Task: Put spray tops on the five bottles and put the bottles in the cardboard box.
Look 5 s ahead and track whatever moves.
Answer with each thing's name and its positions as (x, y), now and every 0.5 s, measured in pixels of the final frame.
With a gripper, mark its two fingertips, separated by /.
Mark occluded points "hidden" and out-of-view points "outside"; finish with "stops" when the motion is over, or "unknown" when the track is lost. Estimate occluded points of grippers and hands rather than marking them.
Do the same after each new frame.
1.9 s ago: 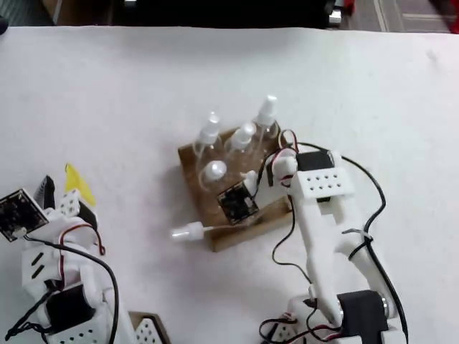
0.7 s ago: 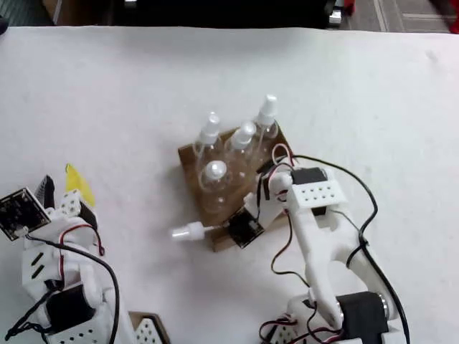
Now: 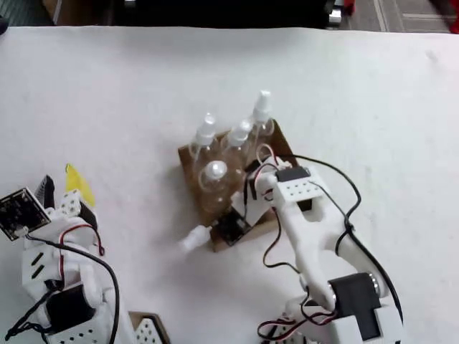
cardboard box: (245, 184) (245, 184) (245, 184) (245, 184) (245, 184) (245, 184) (245, 184) (245, 184) (245, 184) (242, 186) (235, 191)
clear bottle: (260, 204) (259, 202) (266, 203) (278, 203) (332, 200) (360, 180) (373, 167) (358, 163) (333, 165) hidden (307, 198)
white spray top with tube: (206, 232) (206, 232) (197, 237) (194, 242) (201, 252) (203, 254) (203, 254) (203, 254) (203, 254) (200, 254) (181, 250)
clear bottle with spray top: (261, 127) (263, 130) (263, 130) (263, 130) (263, 130) (263, 130) (263, 130) (263, 130) (263, 130) (264, 134) (264, 144)
clear bottle with spray top: (214, 186) (214, 186) (214, 186) (214, 186) (214, 186) (214, 186) (214, 186) (214, 186) (214, 186) (209, 185) (199, 182)
right gripper: (251, 188)/(268, 214) (254, 191)/(267, 211) (265, 188)/(278, 210) (281, 184)/(294, 208) (339, 187)/(342, 210) (355, 180)/(376, 187) (362, 175)/(390, 176) (348, 173)/(373, 173) (322, 175)/(346, 172) (309, 185)/(335, 180) (297, 208)/(323, 202)

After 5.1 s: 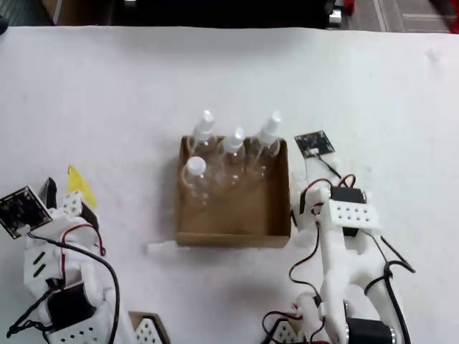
clear bottle: (307, 198) hidden (344, 191) (344, 183) (344, 179) (344, 179) (347, 179) (349, 179) (350, 178) (351, 178) (354, 179)
right gripper: (295, 214)/(321, 206) (329, 208)/(354, 205) (329, 208)/(356, 204) (325, 183)/(356, 178) (323, 168)/(357, 164) (323, 169)/(358, 165) (324, 175)/(359, 169) (325, 174)/(361, 170) (329, 175)/(362, 170) (332, 177)/(362, 170) (336, 174)/(365, 168)

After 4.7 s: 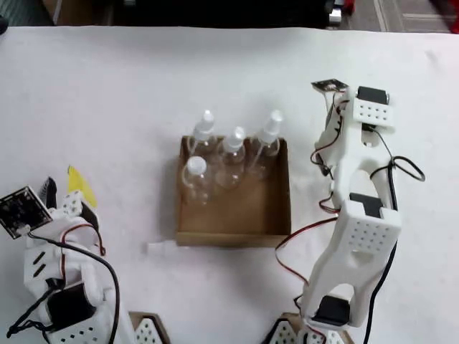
clear bottle: (351, 178) (356, 179) (361, 181) hidden (311, 165) (285, 178) (265, 187) (262, 187) (262, 189) (262, 192) (262, 195)
right gripper: (333, 177)/(362, 169) (338, 172)/(366, 167) (343, 166)/(370, 165) (346, 152)/(369, 147) (293, 143)/(311, 138) (270, 155)/(287, 150) (250, 165)/(267, 159) (248, 165)/(263, 157) (249, 167)/(264, 159) (250, 168)/(267, 160) (251, 169)/(270, 160)

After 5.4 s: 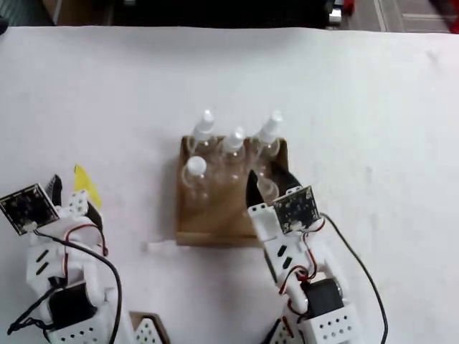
white spray top with tube: (176, 249) (176, 249) (176, 249) (176, 249) hidden hidden hidden hidden hidden hidden (235, 127)
clear bottle with spray top: (196, 181) (196, 181) (196, 181) (196, 181) (196, 181) (196, 181) (196, 181) (196, 181) hidden hidden (194, 171)
left gripper: (56, 174)/(76, 164) (56, 174)/(76, 164) (56, 174)/(76, 164) (21, 193)/(39, 178) outside outside outside outside outside outside (31, 207)/(47, 198)
right gripper: (252, 169)/(270, 161) (252, 166)/(273, 158) (269, 160)/(307, 145) (268, 173)/(304, 150) (223, 210)/(244, 181) (149, 264)/(146, 228) (153, 264)/(151, 233) (159, 257)/(158, 236) (145, 214)/(152, 195) (148, 168)/(163, 150) (216, 118)/(239, 102)

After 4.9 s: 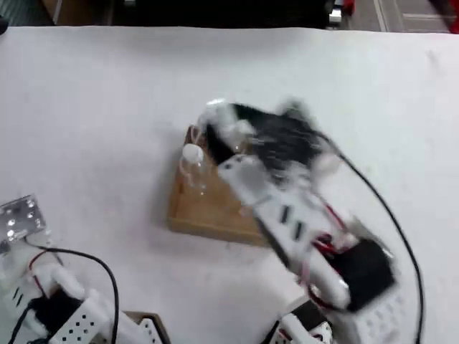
clear bottle: (257, 194) (257, 194) (257, 194) (257, 194) (258, 195) (259, 196) (260, 199) (260, 202) (259, 204) (259, 205) (253, 200)
white spray top with tube: (228, 129) (264, 119) (265, 123) (268, 120) (268, 123) (268, 127) (269, 139) (270, 151) (272, 157) (273, 163) (278, 155)
clear bottle with spray top: hidden (268, 145) (268, 145) (268, 145) (268, 145) (268, 145) (268, 145) (268, 145) (268, 145) (268, 145) (260, 142)
left gripper: (14, 212)/(30, 202) (97, 186)/(116, 183) (108, 188)/(125, 185) stops
right gripper: (208, 122)/(231, 104) (247, 103)/(273, 95) (250, 105)/(275, 98) (253, 102)/(277, 94) (253, 105)/(277, 97) (253, 109)/(276, 103) (254, 121)/(278, 116) (257, 133)/(281, 129) (260, 139)/(285, 134) (260, 148)/(297, 135) (264, 150)/(301, 139)

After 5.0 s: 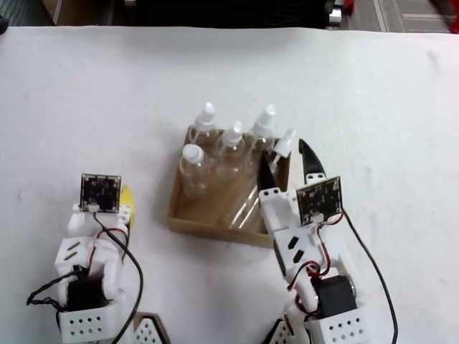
clear bottle: (253, 200) (253, 200) (253, 200) (253, 200) (253, 200) (252, 200) (252, 200) (254, 200) (254, 202) (251, 206) (248, 210)
white spray top with tube: (278, 155) (278, 155) (278, 155) (278, 155) (278, 155) (276, 155) (277, 155) (281, 158) (278, 164) (264, 174) (250, 184)
right gripper: (264, 150)/(301, 139) (273, 149)/(308, 144) (283, 147)/(316, 149) (284, 145)/(314, 152) (277, 145)/(307, 151) (273, 144)/(301, 150) (275, 142)/(296, 148) (279, 144)/(297, 150) (274, 150)/(291, 154) (255, 159)/(272, 158) (237, 168)/(252, 162)

